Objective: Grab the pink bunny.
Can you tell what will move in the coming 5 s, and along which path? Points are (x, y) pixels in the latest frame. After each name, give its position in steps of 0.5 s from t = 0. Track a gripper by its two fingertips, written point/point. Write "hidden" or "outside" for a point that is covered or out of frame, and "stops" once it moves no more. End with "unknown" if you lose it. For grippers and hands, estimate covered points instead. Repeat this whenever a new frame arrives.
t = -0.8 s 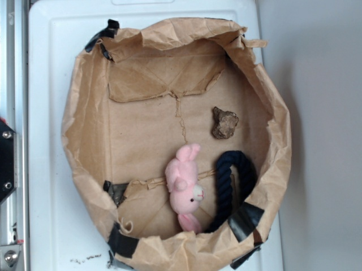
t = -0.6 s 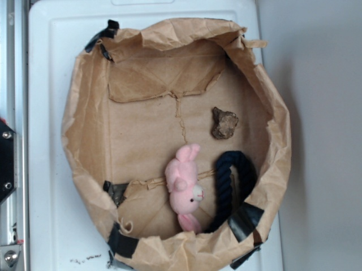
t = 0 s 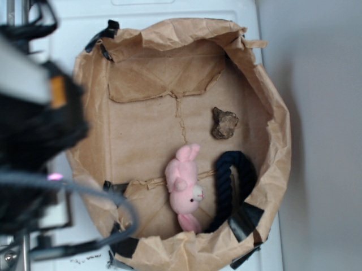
black robot gripper: (52, 130)/(54, 167) (71, 116)/(72, 154) outside outside outside outside (35, 164)/(50, 195) (107, 145)/(108, 181) (200, 93)/(174, 117) (206, 97)/(179, 121) (207, 112)/(180, 135)

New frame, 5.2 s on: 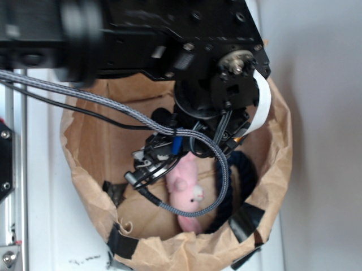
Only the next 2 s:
pink plush bunny: (184, 185) (184, 185) (184, 185) (180, 186) (166, 190)
black robot gripper: (207, 119)/(180, 141) (206, 139)/(180, 159) (206, 154)/(180, 174) (190, 170)/(169, 185) (174, 175)/(157, 187)

